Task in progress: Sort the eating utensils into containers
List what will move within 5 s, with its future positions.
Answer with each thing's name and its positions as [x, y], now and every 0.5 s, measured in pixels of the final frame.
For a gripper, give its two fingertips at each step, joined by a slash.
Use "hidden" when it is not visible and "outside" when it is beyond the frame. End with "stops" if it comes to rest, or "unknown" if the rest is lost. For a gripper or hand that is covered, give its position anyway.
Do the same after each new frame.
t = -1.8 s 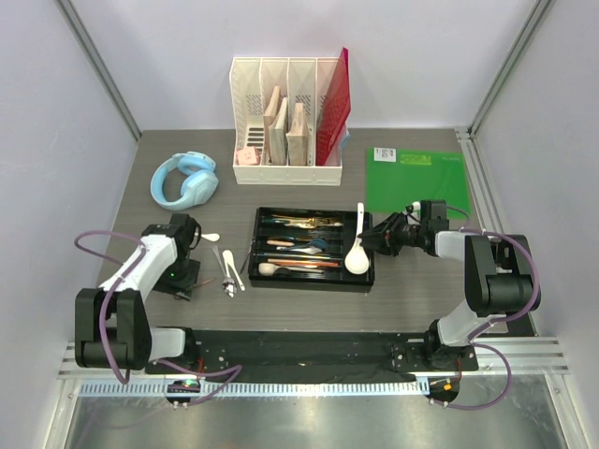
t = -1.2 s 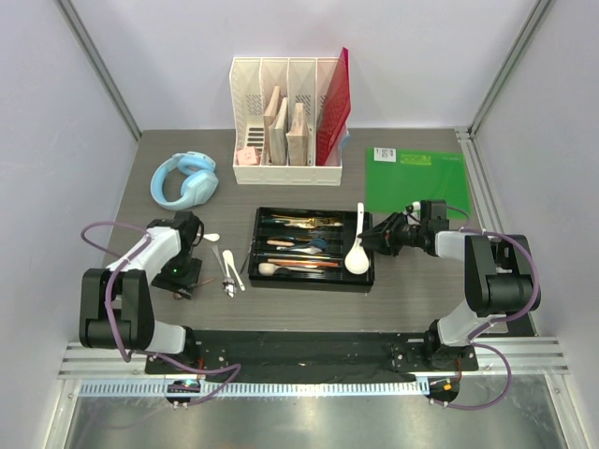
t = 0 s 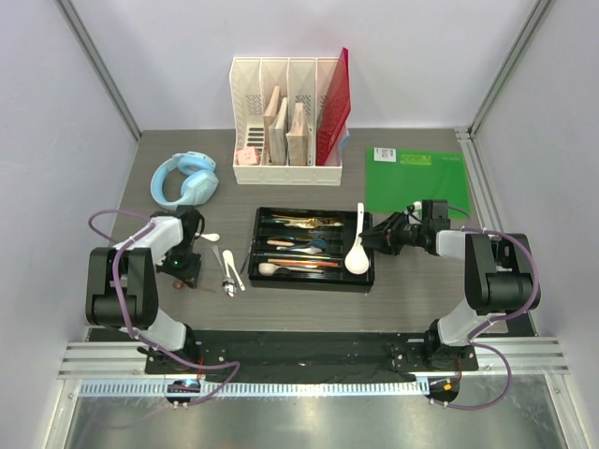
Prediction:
small copper spoon: [194, 287] [188, 267] [191, 253] [192, 250] hidden hidden hidden hidden hidden hidden [290, 237]
robot's left gripper: [191, 285]/[191, 285] [186, 265]/[186, 265] [191, 251]/[191, 251] [192, 244]/[192, 244] [237, 219]/[237, 219] [285, 226]/[285, 226] [289, 242]/[289, 242] [292, 242]/[292, 243] [281, 232]/[288, 244] [240, 220]/[260, 224] [242, 221]/[260, 224]
robot's right gripper: [361, 235]/[362, 242] [361, 234]/[363, 239] [364, 228]/[365, 233] [366, 221]/[368, 226] [367, 222]/[368, 227] [366, 223]/[367, 228] stops

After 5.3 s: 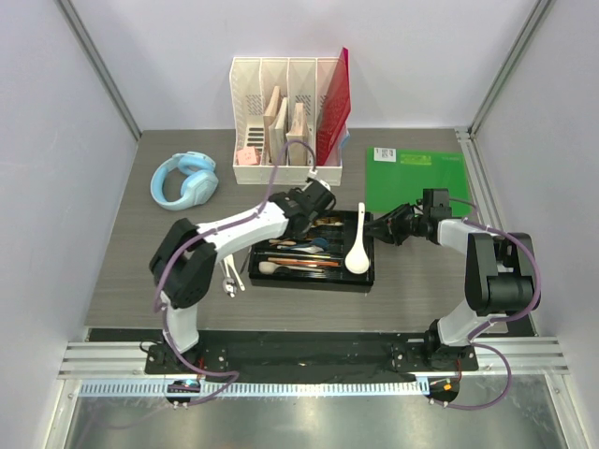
robot's left gripper: [280, 220]/[293, 227] [288, 226]/[297, 235] [297, 234]/[299, 236] [297, 237]/[297, 237] [287, 240]/[287, 240] [287, 242]/[287, 243] [285, 242]/[285, 242] [219, 218]/[233, 216] [200, 242]/[213, 233] [195, 247]/[205, 236] [195, 241]/[205, 230]

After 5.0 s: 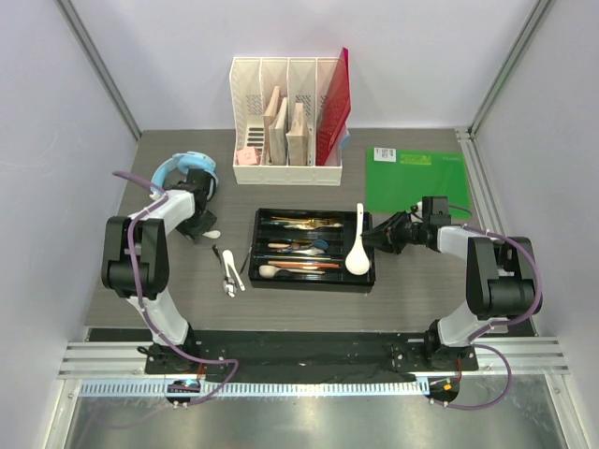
small white spoon: [201, 233] [199, 234] [198, 246] [194, 254] hidden hidden hidden hidden hidden hidden hidden
robot's left gripper: [195, 241]/[205, 230] [194, 239]/[202, 229] [198, 244]/[198, 244] [201, 232]/[201, 232] [282, 225]/[282, 225] [290, 232]/[290, 232] [293, 237]/[293, 237] [288, 240]/[289, 242] [287, 242]/[288, 243] [281, 250]/[282, 250] [280, 241]/[284, 247]

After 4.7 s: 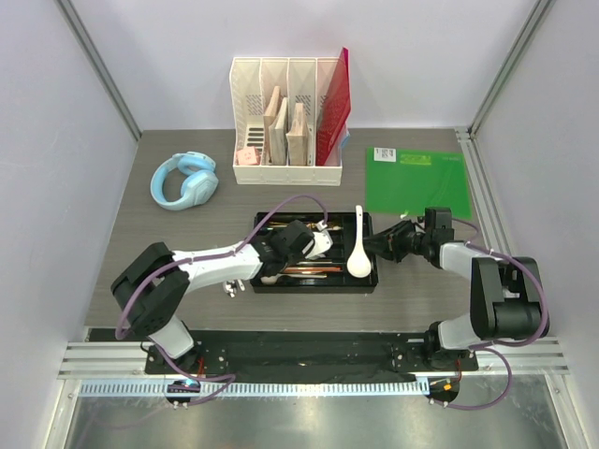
silver spoon: [224, 271] [224, 271] [224, 271] [224, 271] [222, 272] [219, 270] [212, 254] [245, 223] hidden hidden hidden
robot's left gripper: [282, 250]/[283, 252] [279, 240]/[283, 246] [252, 224]/[264, 229] [214, 260]/[229, 254] [215, 274]/[227, 268] [220, 272]/[220, 272] [207, 251]/[207, 251] [254, 215]/[255, 215] [284, 221]/[284, 221] [292, 247]/[292, 247] [289, 252]/[290, 253]

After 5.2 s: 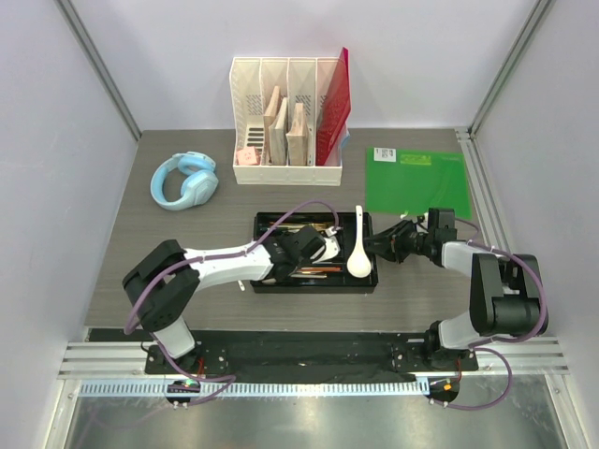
small white spoon: [234, 269] [234, 269] [234, 269] [234, 269] [234, 269] [235, 271] [233, 242] hidden hidden hidden hidden
robot's left gripper: [285, 252]/[287, 256] [278, 235]/[284, 244] [219, 234]/[233, 235] [218, 273]/[234, 267] [223, 273]/[238, 267] [238, 267]/[238, 267] [230, 240]/[230, 240] [272, 216]/[272, 216] [284, 241]/[284, 241] [283, 240]/[283, 240] [280, 232]/[281, 234]

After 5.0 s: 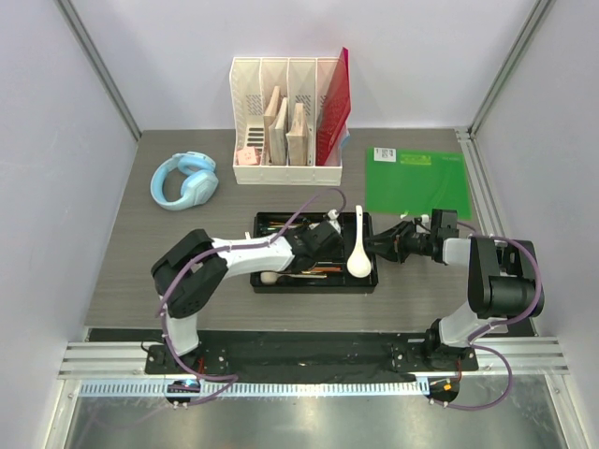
thin silver fork: [250, 252] [250, 252] [250, 252] [250, 252] [250, 252] [252, 252] [253, 252] [251, 253] [246, 260] [234, 264] [232, 263]
robot's left gripper: [280, 234]/[281, 236] [239, 215]/[252, 217] [236, 241]/[250, 239] [234, 257]/[248, 253] [236, 254]/[248, 247] [244, 251]/[254, 245] [252, 246]/[262, 243] [250, 249]/[254, 247] [247, 252]/[247, 252] [228, 263]/[228, 263] [248, 229]/[248, 229]

